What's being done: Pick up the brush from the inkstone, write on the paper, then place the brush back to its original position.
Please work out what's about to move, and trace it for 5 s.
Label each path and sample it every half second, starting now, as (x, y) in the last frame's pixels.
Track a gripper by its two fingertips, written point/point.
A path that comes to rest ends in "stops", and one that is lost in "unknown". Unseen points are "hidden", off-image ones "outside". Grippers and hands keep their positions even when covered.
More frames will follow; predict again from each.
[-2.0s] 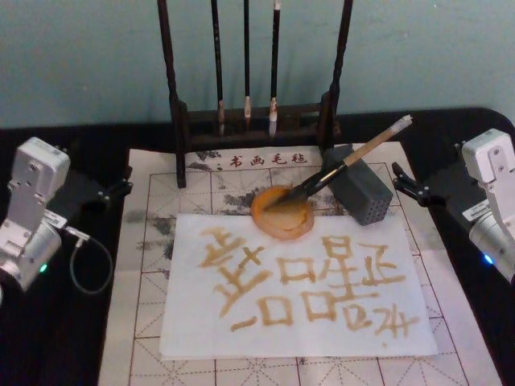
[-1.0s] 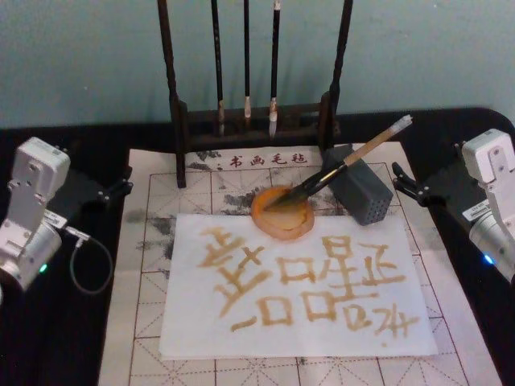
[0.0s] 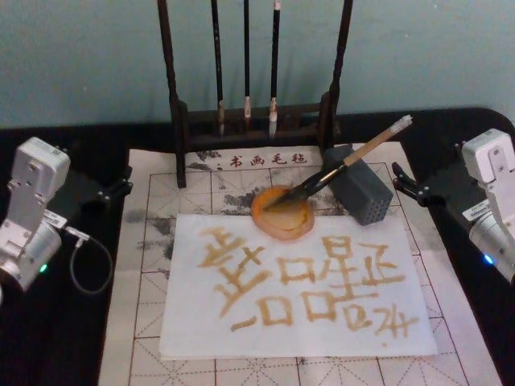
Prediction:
robot's right gripper: (396, 164)/(443, 138) (396, 164)/(443, 138) (392, 164)/(438, 144) (385, 154)/(424, 153) (373, 141)/(403, 157) (365, 132)/(391, 155) (356, 125)/(381, 149) (353, 123)/(378, 148) (352, 124)/(377, 149) (355, 123)/(379, 149) (356, 122)/(379, 150)

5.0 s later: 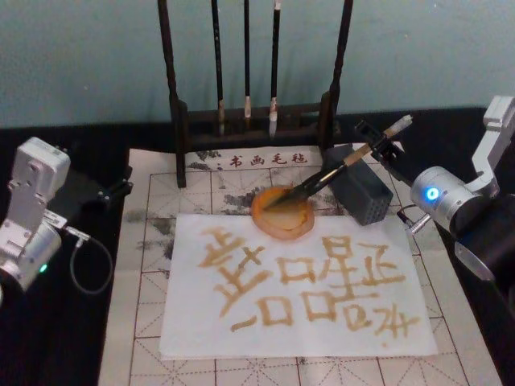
large calligraphy brush with wooden handle: (336, 168) (336, 168) (336, 168) (336, 168) (336, 167) (336, 165) (338, 160) (341, 144) (349, 137) (352, 147) (354, 159)
robot's right gripper: (356, 122)/(379, 150) (355, 121)/(377, 150) (355, 120)/(377, 150) (356, 122)/(375, 148) (361, 128)/(371, 142) (364, 133)/(369, 139) (365, 129)/(370, 135) (367, 108)/(372, 112) (371, 94)/(377, 96) (374, 107)/(380, 106) (364, 120)/(371, 117)

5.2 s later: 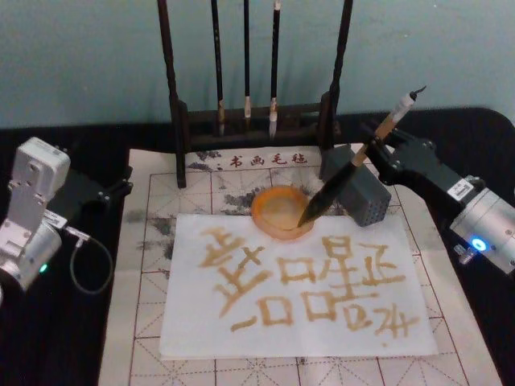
large calligraphy brush with wooden handle: (355, 164) (355, 182) (350, 195) (337, 201) (329, 205) (334, 217) (342, 230) (351, 248) (351, 260) (346, 268) (343, 271)
robot's right gripper: (363, 125)/(370, 122) (363, 144)/(369, 140) (358, 158)/(364, 153) (345, 162)/(351, 157) (332, 167)/(338, 161) (333, 176)/(339, 169) (345, 193)/(350, 185) (355, 210)/(360, 201) (355, 233)/(359, 223) (345, 237)/(348, 227) (342, 243)/(346, 232)

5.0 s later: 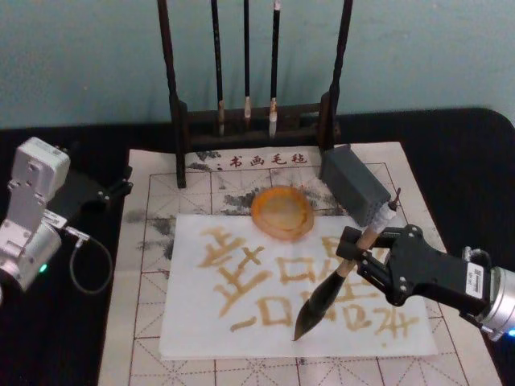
large calligraphy brush with wooden handle: (343, 271) (350, 273) (359, 273) (367, 273) (374, 259) (379, 215) (375, 149) (356, 132) (346, 138) (340, 150) (336, 155)
robot's right gripper: (342, 243)/(346, 232) (349, 245)/(352, 235) (359, 246)/(362, 235) (366, 246)/(370, 236) (374, 241)/(378, 230) (387, 179)/(391, 171) (393, 104)/(398, 103) (379, 88)/(384, 91) (370, 97)/(375, 102) (365, 111)/(370, 116) (362, 120)/(367, 124)

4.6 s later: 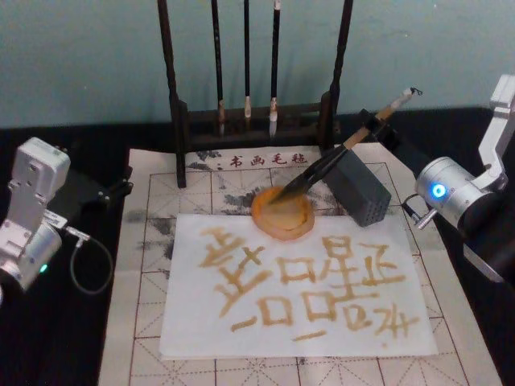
large calligraphy brush with wooden handle: (339, 150) (336, 157) (335, 159) (335, 160) (337, 162) (339, 166) stops
robot's right gripper: (364, 113)/(369, 118) (361, 121)/(366, 125) (360, 122)/(365, 127) (360, 122)/(365, 127) (353, 116)/(369, 130) (349, 112)/(374, 135) (350, 112)/(375, 135) (360, 118)/(384, 142) (377, 131)/(401, 155) (383, 133)/(406, 154) (358, 163)/(393, 161)

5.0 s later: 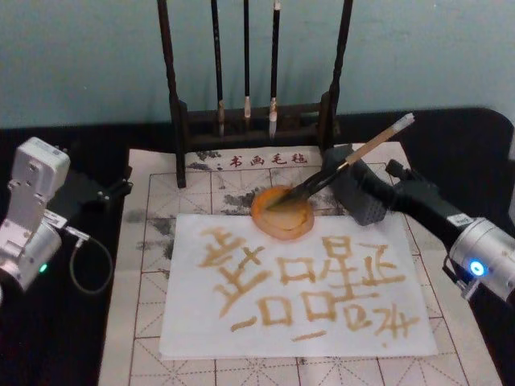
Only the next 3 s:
robot's right gripper: (358, 163)/(393, 161) (341, 204)/(379, 180) (338, 220)/(376, 188) stops

